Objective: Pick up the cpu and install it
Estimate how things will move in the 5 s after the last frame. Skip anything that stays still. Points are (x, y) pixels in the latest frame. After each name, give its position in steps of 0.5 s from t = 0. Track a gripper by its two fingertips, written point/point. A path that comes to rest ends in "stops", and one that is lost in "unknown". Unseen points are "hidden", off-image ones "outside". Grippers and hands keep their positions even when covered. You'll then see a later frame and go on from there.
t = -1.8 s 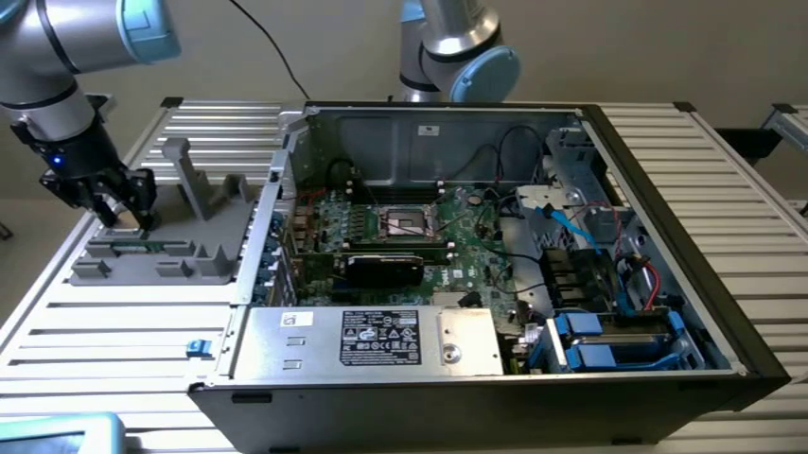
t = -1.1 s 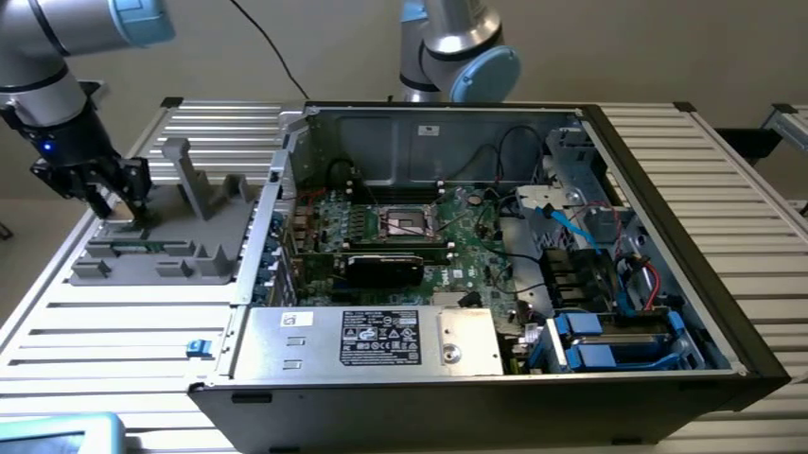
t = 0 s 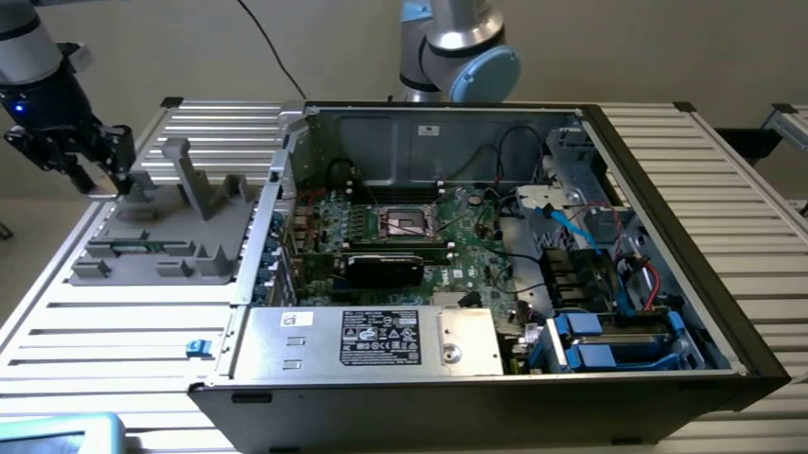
square silver CPU: (104, 188) (96, 175) (89, 163) (86, 150) (86, 135) (92, 124) (102, 116) (116, 112) (129, 108) (142, 105) (157, 103)
gripper: (125, 191)/(91, 191) (117, 179)/(83, 178) (112, 166)/(76, 165) (110, 152)/(73, 151) (110, 137)/(73, 136) (116, 124)/(77, 123) (127, 118)/(88, 117) (141, 115)/(102, 114) (154, 112)/(115, 111) (167, 109)/(128, 108) (181, 107)/(142, 105)

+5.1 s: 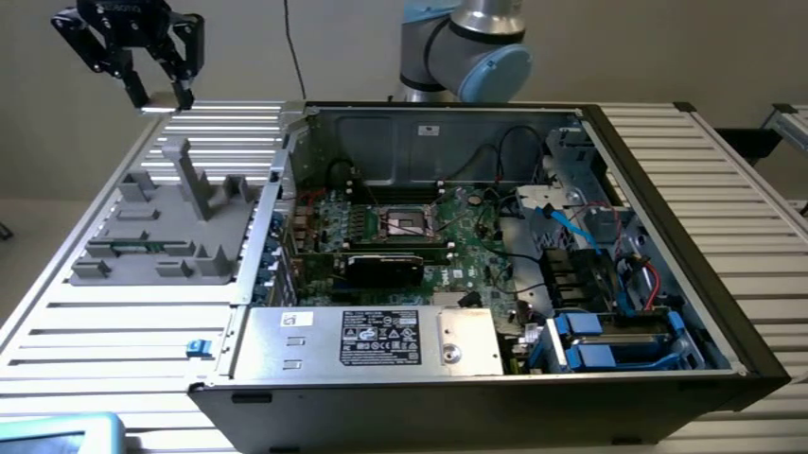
square silver CPU: (160, 102) (180, 99) (199, 98) (218, 97) (233, 97) (248, 96) (262, 96) (276, 96) (288, 96) (300, 98) (309, 100)
gripper: (184, 107)/(145, 105) (203, 104)/(163, 102) (222, 102)/(182, 100) (241, 102)/(202, 100) (255, 102)/(216, 100) (269, 102)/(230, 100) (284, 102)/(246, 100) (297, 102)/(259, 100) (310, 102)/(271, 101) (321, 103)/(282, 101) (331, 104)/(293, 102)

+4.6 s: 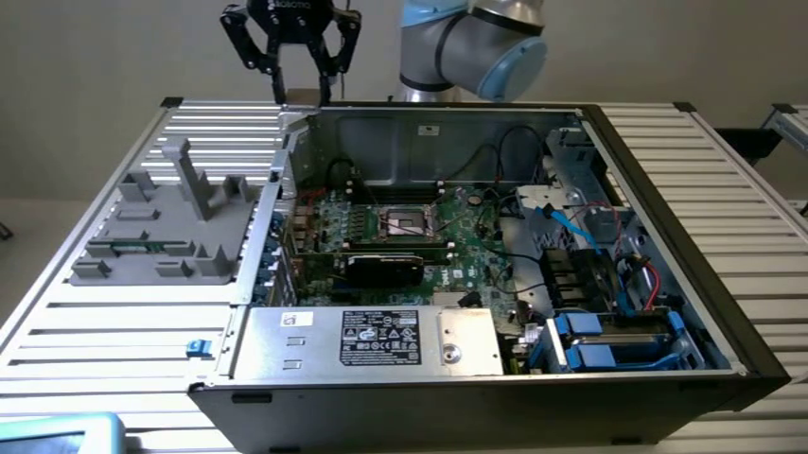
square silver CPU: (302, 98) (311, 100) (319, 102) (328, 104) (337, 106) (349, 109) (360, 113) (372, 116) (383, 120) (391, 123) (396, 126)
gripper: (323, 103)/(285, 101) (333, 104)/(295, 102) (341, 105)/(304, 104) (349, 107)/(311, 106) (357, 109)/(320, 109) (366, 112)/(330, 112) (378, 116)/(341, 116) (390, 120)/(354, 119) (401, 123)/(366, 123) (411, 127)/(376, 126) (420, 131)/(385, 131)

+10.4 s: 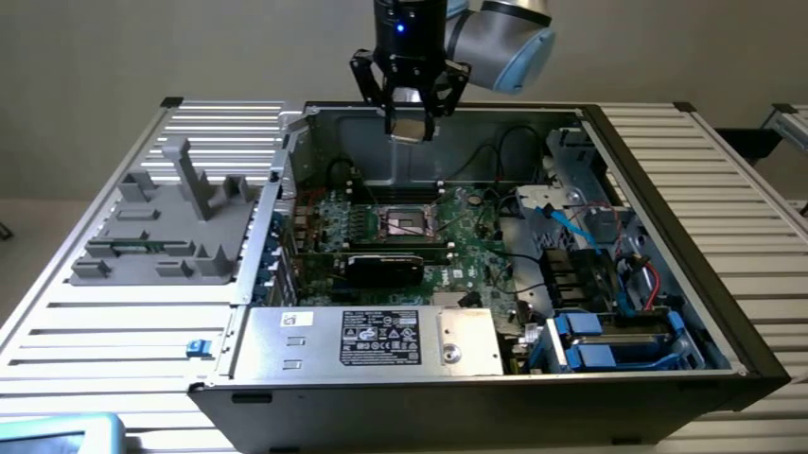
gripper: (426, 137)/(393, 131) (426, 138)/(394, 131) (426, 139)/(396, 131) (426, 141)/(397, 131) (426, 143)/(398, 131) (426, 145)/(400, 131) (425, 146)/(402, 132) (425, 148)/(403, 132) stops

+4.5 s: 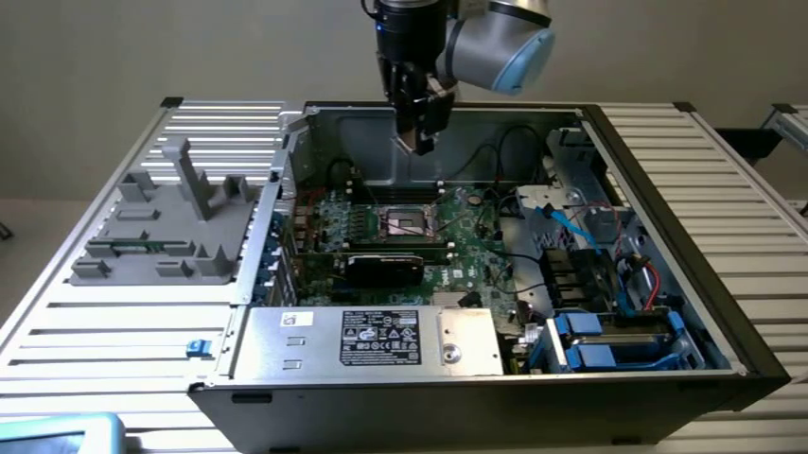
gripper: (423, 151)/(406, 133) (422, 153)/(408, 134) (420, 154)/(409, 135) (419, 155)/(411, 136) (417, 157)/(412, 137) (416, 158)/(414, 138) (415, 158)/(414, 138) (414, 158)/(414, 138) stops

